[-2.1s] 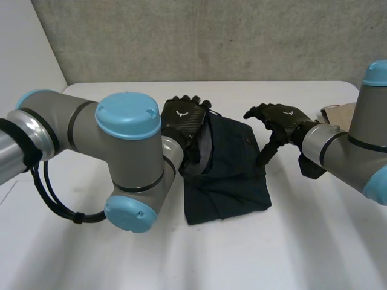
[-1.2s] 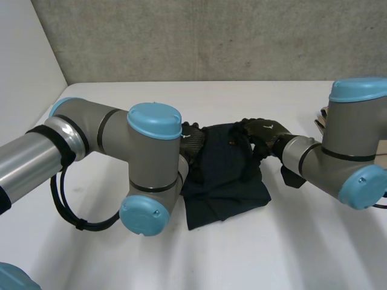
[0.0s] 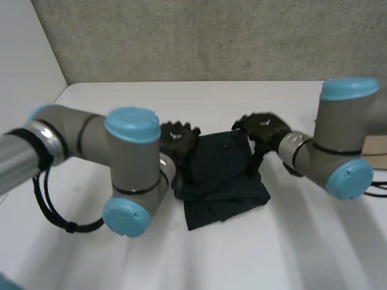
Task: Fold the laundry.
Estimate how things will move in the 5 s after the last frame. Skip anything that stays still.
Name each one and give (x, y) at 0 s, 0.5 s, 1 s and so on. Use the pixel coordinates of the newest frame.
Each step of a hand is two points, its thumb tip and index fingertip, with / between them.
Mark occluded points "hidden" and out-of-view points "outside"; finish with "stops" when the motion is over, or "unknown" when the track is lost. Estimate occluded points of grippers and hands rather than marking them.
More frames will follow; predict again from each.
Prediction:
dark navy shorts: (218, 178) (217, 177) (217, 177) (220, 164) (230, 158) (244, 158) (259, 157) (255, 158) (248, 159) (243, 157) (254, 162)
left black-gloved robot hand: (187, 181)/(198, 130) (203, 162)/(234, 91) (196, 173)/(229, 101) (198, 175)/(228, 103) (199, 175)/(227, 103) (199, 174)/(225, 101) (199, 172)/(224, 98) (199, 173)/(223, 99) (197, 173)/(221, 100) stops
right black-gloved robot hand: (249, 173)/(233, 128) (264, 183)/(247, 129) (235, 217)/(216, 166) (239, 193)/(224, 157) (256, 183)/(239, 151) (283, 182)/(258, 148) (310, 181)/(276, 144) (288, 186)/(260, 150) (267, 185)/(242, 149) (265, 171)/(240, 131) (285, 165)/(258, 140)

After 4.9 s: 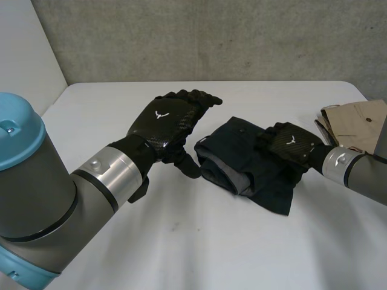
dark navy shorts: (253, 163) (258, 155) (284, 143) (284, 145) (284, 145) (284, 145) (284, 145) (284, 145) (284, 145) (281, 146) (269, 152)
left black-gloved robot hand: (197, 175)/(221, 102) (197, 173)/(219, 100) (195, 172)/(218, 100) (194, 173)/(216, 101) (189, 170)/(205, 98) (182, 165)/(193, 94) (178, 164)/(187, 92) (177, 165)/(186, 93) (178, 165)/(186, 94) (177, 163)/(185, 93) (176, 161)/(182, 90)
right black-gloved robot hand: (285, 169)/(256, 143) (288, 149)/(269, 125) (322, 110)/(304, 83) (324, 149)/(298, 106) (306, 155)/(285, 111) (269, 162)/(252, 117) (260, 149)/(244, 107) (310, 148)/(290, 111) (328, 152)/(302, 114) (321, 156)/(297, 122) (301, 169)/(276, 128)

